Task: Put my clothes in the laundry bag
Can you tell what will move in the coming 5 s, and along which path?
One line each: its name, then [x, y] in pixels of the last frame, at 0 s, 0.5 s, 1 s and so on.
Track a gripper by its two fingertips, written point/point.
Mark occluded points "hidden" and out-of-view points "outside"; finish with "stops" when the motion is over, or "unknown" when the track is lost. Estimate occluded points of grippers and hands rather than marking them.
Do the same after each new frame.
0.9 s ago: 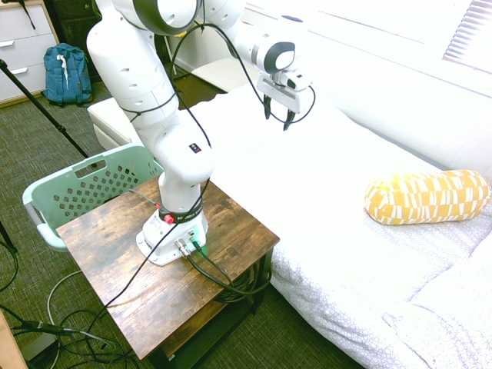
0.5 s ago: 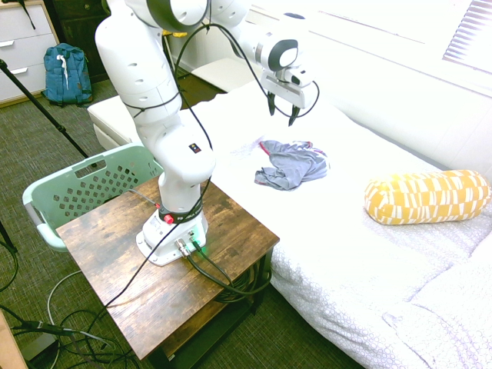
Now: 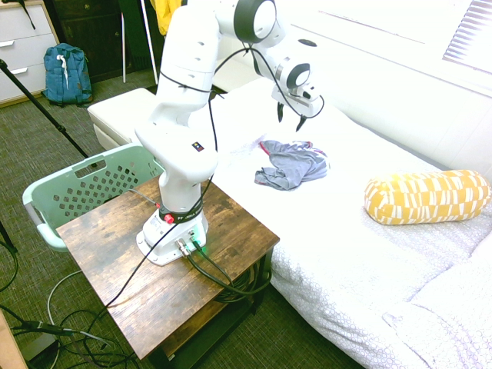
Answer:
gray shirt with red trim: [292, 164] [292, 164] [292, 164] [290, 164] [290, 164] [290, 164] [290, 164] [292, 140] [294, 125] hidden hidden
robot gripper: [280, 121]/[297, 131] [288, 148]/[303, 156] [286, 171]/[301, 179] [279, 166]/[293, 174] [281, 166]/[292, 172] [286, 164]/[293, 169] [289, 164]/[293, 167] [294, 119]/[298, 121] [277, 87]/[281, 89] [229, 74]/[233, 76] [181, 62]/[185, 63]

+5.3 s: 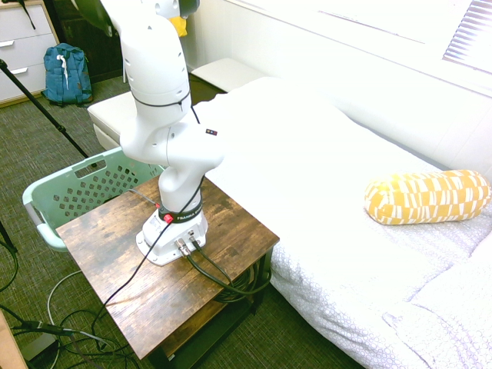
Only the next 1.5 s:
gray shirt with red trim: hidden [124, 134] [131, 155] hidden
robot gripper: [155, 55]/[159, 56] [108, 84]/[112, 83] [104, 113]/[110, 110] [94, 120]/[115, 108]

